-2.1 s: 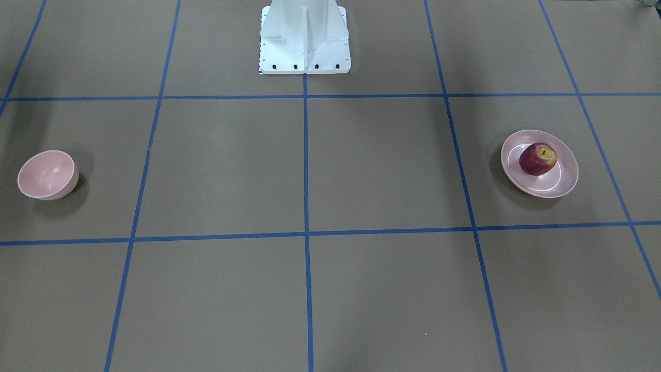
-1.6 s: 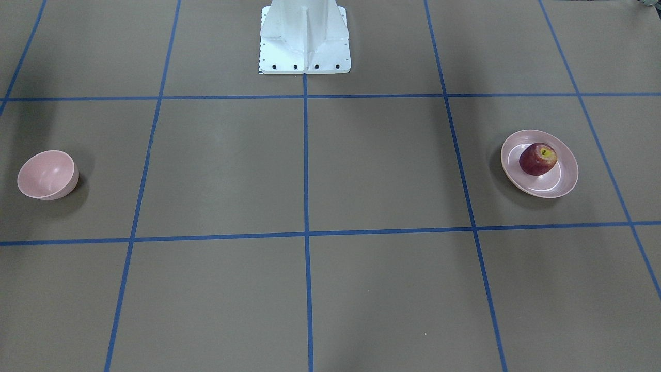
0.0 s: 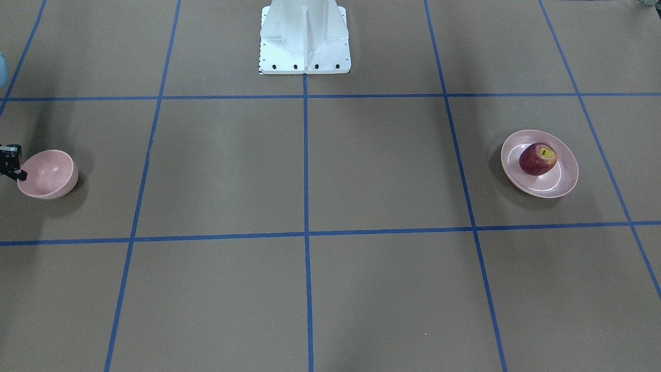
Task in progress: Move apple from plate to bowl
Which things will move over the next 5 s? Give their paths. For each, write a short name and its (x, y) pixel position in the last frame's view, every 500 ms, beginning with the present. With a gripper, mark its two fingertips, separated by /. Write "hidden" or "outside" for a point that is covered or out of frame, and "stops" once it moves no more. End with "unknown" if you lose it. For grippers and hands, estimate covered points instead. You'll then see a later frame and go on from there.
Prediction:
small pink bowl: (48, 175) (71, 171) (146, 171) (222, 171) (254, 168) (285, 165) (307, 163) stops
robot's left gripper: outside outside outside outside outside outside outside outside outside (641, 149)/(602, 140) (591, 154)/(555, 144)
robot's right gripper: (28, 176)/(24, 177) (39, 172)/(38, 172) (114, 177)/(112, 177) (227, 168)/(226, 168) (274, 162)/(273, 162) (285, 160)/(284, 160) (292, 164)/(270, 164) (241, 184)/(202, 185) (100, 198)/(55, 205) outside outside

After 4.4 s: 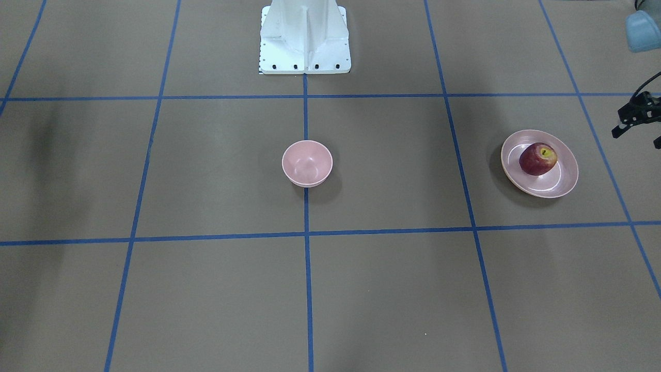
red apple: (538, 159) (538, 159) (538, 159) (538, 159) (538, 159) (535, 159) (520, 156) (467, 150) (391, 147) (333, 152) (311, 156)
robot's left gripper: (653, 146)/(615, 136) (599, 153)/(562, 143) (574, 155)/(539, 145) (564, 158)/(530, 147) (557, 165)/(524, 155) (549, 167)/(518, 157) (537, 162)/(509, 152) (483, 156)/(454, 148) (399, 144)/(368, 140) (346, 147)/(315, 147) (319, 158)/(288, 158)

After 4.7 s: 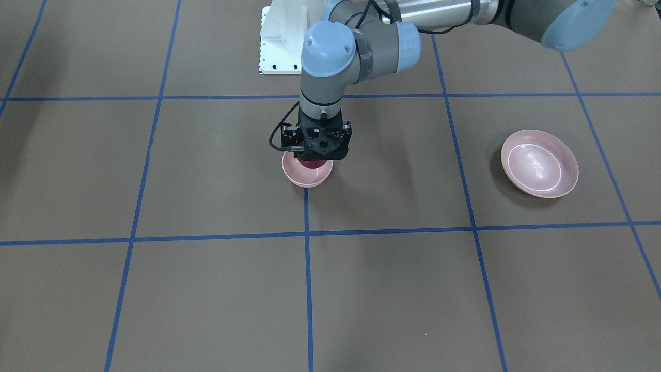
robot's left gripper: (331, 151)/(300, 152) (319, 159)/(288, 160) (323, 161)/(293, 161) (325, 162)/(294, 162) (326, 160)/(290, 160) (337, 154)/(302, 153) (398, 149)/(361, 144) (503, 151)/(464, 142) (629, 144)/(585, 136) outside/(647, 117) outside/(648, 119)

